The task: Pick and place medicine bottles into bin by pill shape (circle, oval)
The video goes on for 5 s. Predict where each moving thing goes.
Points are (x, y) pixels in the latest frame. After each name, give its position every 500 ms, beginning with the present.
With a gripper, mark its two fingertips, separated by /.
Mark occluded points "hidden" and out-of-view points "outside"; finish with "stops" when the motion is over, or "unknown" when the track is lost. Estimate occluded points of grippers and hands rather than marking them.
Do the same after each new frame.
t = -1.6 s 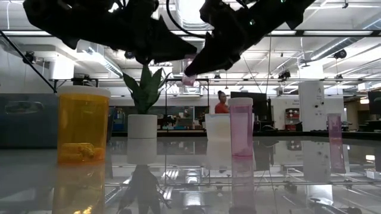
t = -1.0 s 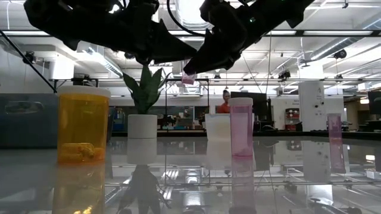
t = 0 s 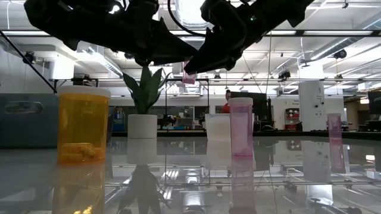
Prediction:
pink pill bottle: (190, 67) (195, 63) (200, 59) (203, 57) (203, 57) (203, 57) (203, 57) (203, 56) (202, 54) stops
robot's left gripper: (188, 57)/(192, 53) (184, 52)/(186, 47) (190, 29)/(190, 28) (197, 39)/(197, 39) (197, 37)/(197, 37) (198, 24)/(198, 24) (194, 21)/(194, 21) (185, 42)/(185, 41) (190, 44)/(192, 35) (198, 44)/(201, 36) (199, 43)/(202, 37)
robot's right gripper: (185, 71)/(187, 73) (196, 58)/(197, 61) (197, 61)/(199, 64) (198, 62)/(200, 65) (198, 62)/(200, 65) (198, 62)/(199, 65) (198, 61)/(199, 64) (198, 62)/(200, 65) (196, 57)/(197, 61) stops

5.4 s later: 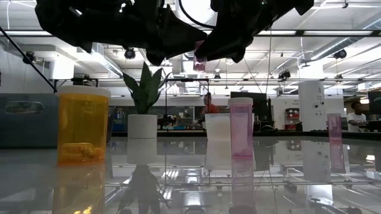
pink pill bottle: (201, 53) (201, 53) (198, 54) (189, 56) hidden hidden hidden hidden hidden hidden hidden
robot's left gripper: (199, 44)/(201, 38) (200, 43)/(201, 39) (198, 42)/(199, 39) (175, 52)/(175, 49) (81, 75)/(83, 72) (81, 86)/(85, 87) (81, 89)/(86, 89) (77, 79)/(80, 80) (75, 80)/(76, 79) (74, 92)/(76, 91) (73, 94)/(75, 94)
robot's right gripper: (196, 56)/(197, 60) (196, 57)/(197, 60) (195, 55)/(197, 61) (203, 51)/(204, 59) stops

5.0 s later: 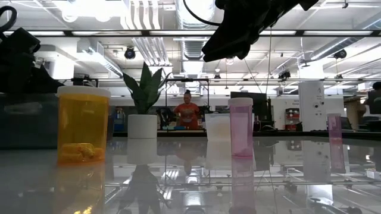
pink pill bottle: (335, 127) (335, 127) (335, 127) (335, 127) (335, 127) (335, 127) (335, 127) (335, 127) (295, 107) (218, 67) (164, 63)
robot's left gripper: (73, 94)/(75, 94) (74, 87)/(76, 85) (81, 46)/(82, 43) outside outside outside outside outside outside outside outside
robot's right gripper: (203, 53)/(204, 60) (203, 53)/(204, 60) (224, 68)/(224, 76) (310, 67)/(309, 87) (350, 102)/(349, 101) (327, 106)/(335, 103) (331, 123)/(339, 120) (329, 125)/(333, 125) (286, 102)/(290, 104) (213, 57)/(215, 63) (161, 57)/(165, 62)

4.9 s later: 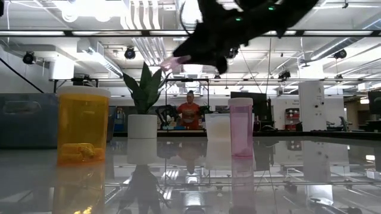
pink pill bottle: (176, 61) (133, 73) (118, 81) hidden hidden hidden hidden hidden hidden hidden hidden
robot's right gripper: (172, 56)/(175, 61) (128, 68)/(133, 72) (111, 83)/(115, 85) (100, 92)/(106, 93) (100, 93)/(107, 95) (99, 91)/(106, 93) (99, 90)/(105, 92) (97, 96)/(109, 100) (123, 84)/(131, 88) (174, 61)/(175, 70) (251, 35)/(243, 47)

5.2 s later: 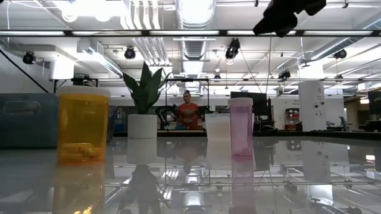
orange pill bottle with white cap: (83, 125) (83, 125) (83, 125) (83, 125) (83, 125) (83, 125) (83, 125) (108, 123) (133, 129) (149, 139) (149, 139)
robot's left gripper: outside outside outside outside outside (79, 27)/(75, 17) (89, 65)/(71, 52) (95, 103)/(73, 101) (103, 105)/(84, 100) (121, 103)/(125, 93) (146, 101)/(177, 83)
robot's right gripper: (265, 18)/(254, 32) outside/(265, 6) outside outside outside outside outside outside outside outside outside

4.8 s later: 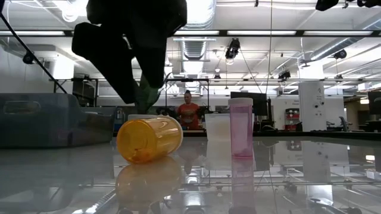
orange pill bottle with white cap: (149, 139) (149, 139) (152, 136) (160, 130) (196, 58) (221, 4) (208, 2) (192, 9) (179, 11) (172, 11) (171, 9)
robot's left gripper: (131, 99)/(154, 86) (141, 113)/(172, 100) (132, 143)/(160, 139) (139, 141)/(154, 139) (186, 65)/(193, 62) (217, 6)/(221, 5) outside (185, 18)/(189, 17) (172, 19)/(175, 18) (167, 20)/(169, 19) (167, 18)/(169, 17)
robot's right gripper: outside outside outside outside outside outside outside outside outside outside outside/(181, 3)

